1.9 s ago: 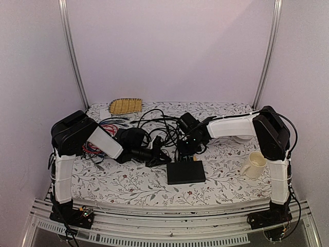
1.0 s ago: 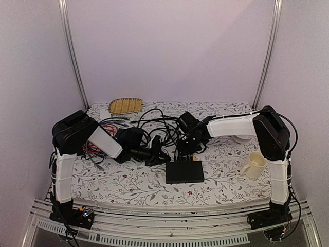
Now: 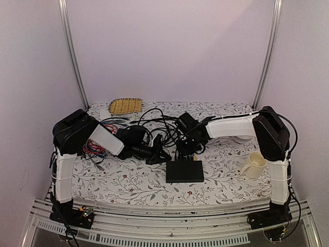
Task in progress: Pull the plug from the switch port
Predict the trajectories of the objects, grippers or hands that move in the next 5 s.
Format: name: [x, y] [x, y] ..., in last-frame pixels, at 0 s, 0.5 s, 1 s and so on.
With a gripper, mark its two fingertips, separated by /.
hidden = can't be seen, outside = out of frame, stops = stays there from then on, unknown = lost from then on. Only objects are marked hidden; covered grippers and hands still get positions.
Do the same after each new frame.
robot's left gripper: [169, 159]/[170, 158] [170, 158]/[170, 157] [168, 157]/[169, 157] [167, 153]/[168, 153] [162, 154]/[162, 154] [153, 152]/[158, 150] [149, 147]/[157, 145] [145, 147]/[154, 149] [145, 142]/[154, 147] [150, 144]/[158, 150] [152, 144]/[159, 150]
robot's right gripper: [181, 153]/[183, 153] [182, 153]/[183, 153] [181, 152]/[182, 152] [181, 155]/[182, 155] [179, 156]/[188, 153] [178, 150]/[189, 148] [178, 149]/[189, 147] [179, 148]/[189, 146] stops

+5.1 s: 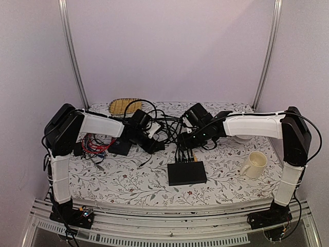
black power adapter with cord: [160, 146] [161, 146] [164, 146] [165, 146] [165, 142] [178, 113] [200, 87] [224, 121] [233, 144] [229, 151] [227, 156]
robot's left gripper: [151, 144]/[159, 150] [153, 142]/[161, 149] [160, 141]/[165, 147] [161, 146]/[164, 150] [162, 146]/[165, 149] [167, 113]/[171, 116] [196, 87]/[200, 90] [229, 126]/[232, 128] [230, 146]/[233, 147] [220, 154]/[225, 154] [216, 151]/[223, 150]
robot's right gripper: [178, 147]/[189, 144] [178, 147]/[189, 144] [178, 146]/[189, 144] [179, 146]/[189, 144] [181, 146]/[191, 143] [192, 125]/[203, 125] [229, 118]/[239, 121] [249, 120]/[259, 125] [254, 131]/[262, 135] [252, 145]/[257, 148] [237, 147]/[242, 150]

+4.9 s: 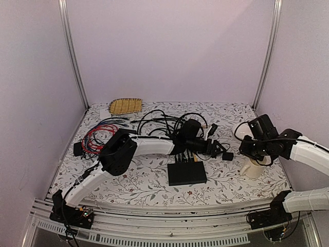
black power adapter with cord: [227, 156] [227, 156] [226, 156] [224, 155] [222, 154] [233, 151] [240, 152] stops
robot's left gripper: [218, 151]/[225, 151] [209, 147]/[217, 147] [188, 156]/[198, 157] [172, 169]/[182, 171] [170, 173]/[180, 176] [167, 175]/[177, 179] [160, 175]/[171, 178] [159, 175]/[169, 176] [166, 174]/[174, 174] [165, 178]/[173, 178] [166, 178]/[174, 177]
robot's right gripper: [240, 148]/[245, 151] [224, 151]/[230, 153] [209, 151]/[215, 153] [203, 152]/[209, 154] [214, 152]/[220, 155] [229, 148]/[234, 151] [210, 138]/[219, 140] [199, 154]/[209, 155] [194, 158]/[203, 159] [194, 159]/[202, 160] [189, 160]/[196, 160]

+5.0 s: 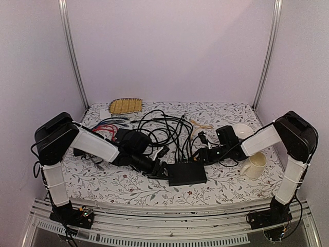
black network switch: [187, 173] [185, 176] [184, 178] [184, 177] [183, 176] [183, 174] [184, 174] [182, 175] [179, 163] [177, 150] [174, 140]
yellow ethernet cable: [197, 135] [198, 137] [198, 138] [199, 138] [199, 135] [199, 133] [201, 134] [202, 134] [203, 124] [205, 114] [205, 107]
bundle of black ethernet cables: [168, 133] [167, 134] [168, 135] [168, 135] [168, 135] [168, 134] [171, 134] [171, 134] [173, 129] [182, 121] [184, 113]
robot's left gripper: [166, 178]/[174, 177] [165, 178]/[173, 176] [165, 178]/[172, 176] [165, 177]/[172, 176] [165, 176]/[172, 175] [167, 175]/[173, 173] [168, 173]/[174, 171] [167, 171]/[173, 169] [161, 155]/[166, 151] [152, 149]/[156, 141] [152, 144]/[153, 135]
robot's right gripper: [189, 160]/[196, 161] [190, 164]/[195, 164] [190, 164]/[195, 165] [190, 161]/[194, 162] [190, 160]/[193, 162] [186, 162]/[188, 163] [185, 164]/[187, 166] [183, 166]/[185, 168] [181, 152]/[183, 154] [180, 138]/[183, 140] [179, 127]/[181, 129]

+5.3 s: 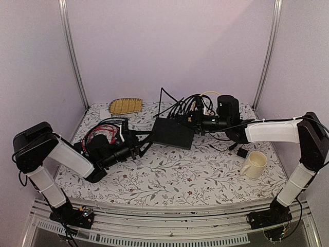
black network switch: [173, 133] [169, 130] [162, 128] [157, 127] [155, 127] [152, 126] [154, 132] [155, 129] [152, 133] stops
yellow ethernet cable: [205, 102] [202, 101] [196, 100] [191, 100] [189, 102] [188, 101] [191, 110] [194, 110] [187, 119] stops
bundle of black ethernet cables: [184, 107] [182, 106] [176, 105] [173, 104] [172, 105] [171, 104] [174, 109] [177, 108] [170, 112] stops
robot's left gripper: [153, 142]/[153, 134] [151, 142]/[151, 134] [151, 138]/[151, 131] [153, 133]/[153, 127] [150, 130]/[150, 125] [149, 128]/[148, 125] [149, 132]/[149, 130] [150, 129]/[149, 126] [147, 133]/[147, 130] [145, 136]/[145, 133] [145, 135]/[145, 133]
robot's right gripper: [176, 121]/[178, 124] [174, 117]/[176, 120] [166, 116]/[168, 119] [162, 115]/[163, 118] [159, 116]/[161, 119] [158, 115]/[159, 118] [160, 125]/[162, 130] [173, 128]/[176, 132] [181, 118]/[184, 122] [178, 125]/[181, 130] [175, 126]/[179, 131]

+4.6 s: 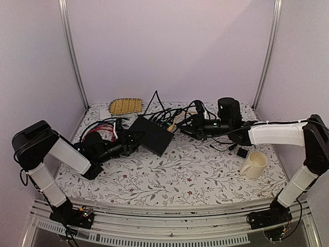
yellow ethernet cable: [187, 119] [187, 119] [188, 119] [191, 118] [194, 117] [194, 117] [194, 116] [194, 116] [194, 115] [195, 116] [199, 114]
robot's right gripper: [177, 126]/[181, 130] [175, 127]/[178, 132] [174, 126]/[176, 130] [173, 128]/[175, 132] [173, 128]/[174, 131] [173, 129]/[173, 131] [172, 128]/[173, 130] [172, 129]/[173, 130] [173, 129]/[173, 130] [174, 128]/[174, 130] [181, 121]/[181, 122]

